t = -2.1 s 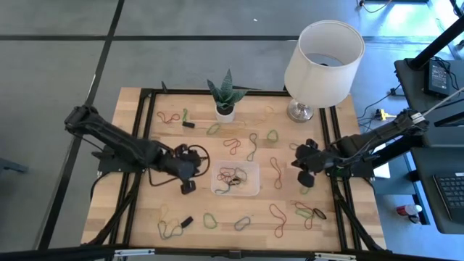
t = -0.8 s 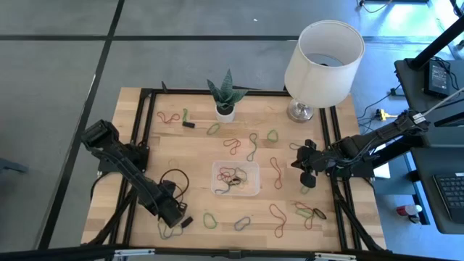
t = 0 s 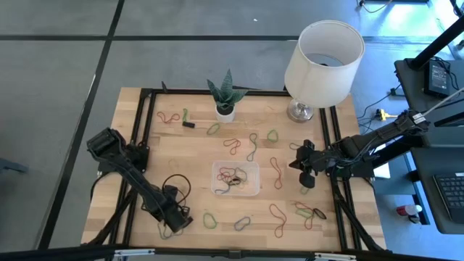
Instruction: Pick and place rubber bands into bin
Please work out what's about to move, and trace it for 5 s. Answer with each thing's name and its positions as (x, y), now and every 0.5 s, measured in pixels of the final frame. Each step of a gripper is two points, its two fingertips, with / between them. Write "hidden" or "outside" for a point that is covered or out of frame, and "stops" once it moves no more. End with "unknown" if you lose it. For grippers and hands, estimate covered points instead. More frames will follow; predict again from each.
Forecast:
robot's left gripper: (165, 209)/(168, 210) (168, 207)/(168, 207) (184, 191)/(184, 191) (214, 168)/(214, 168) (227, 163)/(227, 163) (226, 187)/(226, 187) (221, 186)/(221, 186) (223, 185)/(223, 185) (224, 187)/(224, 187) (223, 187)/(224, 189) (220, 181)/(223, 186)

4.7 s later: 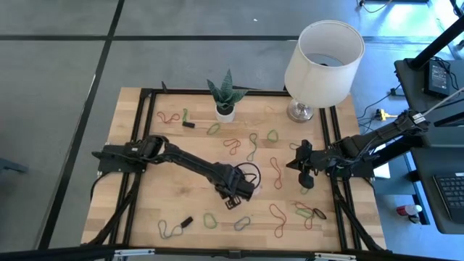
robot's left gripper: (222, 186)/(224, 190) (220, 173)/(222, 177) (211, 161)/(211, 161) (199, 159)/(199, 159) (198, 150)/(198, 150) (198, 149)/(198, 149) (198, 147)/(198, 147) (198, 147)/(198, 147) (198, 147)/(198, 147) (198, 147)/(198, 147) (197, 143)/(197, 143)
robot's right gripper: (287, 167)/(287, 167) (287, 167)/(287, 167) (283, 165)/(283, 165) (284, 172)/(284, 172) (315, 201)/(318, 198) (306, 202)/(310, 199) (284, 176)/(286, 174) (275, 164)/(279, 160) (274, 163)/(276, 161) (279, 157)/(279, 157) (267, 153)/(267, 153)

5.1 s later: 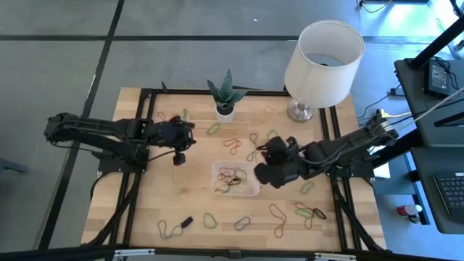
robot's left gripper: (196, 142)/(196, 142) (195, 142)/(195, 142) (195, 142)/(195, 142) (195, 143)/(195, 143) (195, 143)/(195, 143) (195, 143)/(195, 143) (198, 142)/(198, 142) (201, 137)/(201, 137) (190, 123)/(193, 126) (183, 115)/(187, 118) (183, 116)/(188, 118)
robot's right gripper: (261, 155)/(261, 155) (247, 174)/(247, 174) (249, 184)/(249, 184) (250, 189)/(251, 188) (251, 190)/(253, 186) (250, 189)/(253, 185) (268, 178)/(269, 177) (285, 169)/(285, 168) (281, 157)/(281, 156) (280, 152)/(280, 152) (280, 150)/(280, 150)

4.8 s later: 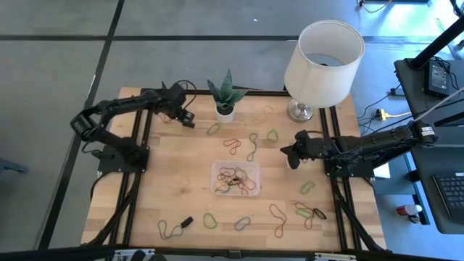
robot's left gripper: (181, 116)/(185, 118) (183, 116)/(187, 117) (184, 115)/(185, 115) (200, 136)/(200, 136) (225, 154)/(225, 154) (228, 168)/(228, 169) (226, 169)/(227, 173) (226, 158)/(226, 159) (212, 147)/(212, 147) (197, 145)/(197, 145) (191, 145)/(191, 145)

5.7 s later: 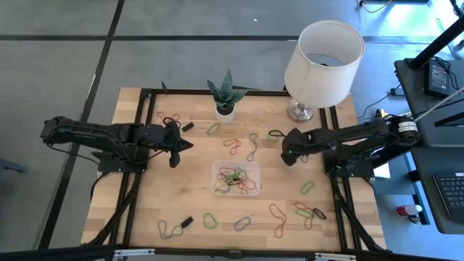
robot's right gripper: (293, 150)/(297, 146) (291, 146)/(297, 143) (292, 149)/(293, 148) (292, 148)/(292, 148) (289, 147)/(292, 146) (289, 149)/(290, 149) (286, 149)/(286, 149) (285, 148)/(287, 147) (286, 149)/(286, 149) (278, 148)/(278, 148) (280, 146)/(280, 145)

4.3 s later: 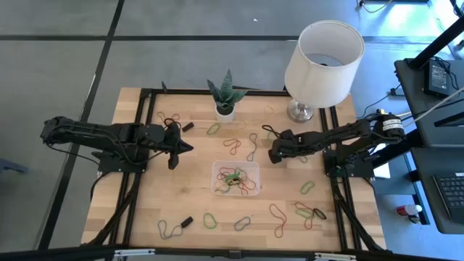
grey rubber band: (299, 152) (298, 152) (298, 152) (298, 153) (297, 153) hidden hidden hidden hidden hidden (231, 174)
robot's right gripper: (282, 151)/(282, 151) (277, 142)/(277, 142) (277, 151)/(279, 149) (282, 156)/(283, 155) (284, 152)/(284, 152) (265, 152)/(265, 152) (233, 163)/(233, 163) (225, 167)/(225, 167) (224, 172)/(226, 170) (248, 165)/(249, 164) (283, 174)/(283, 174)

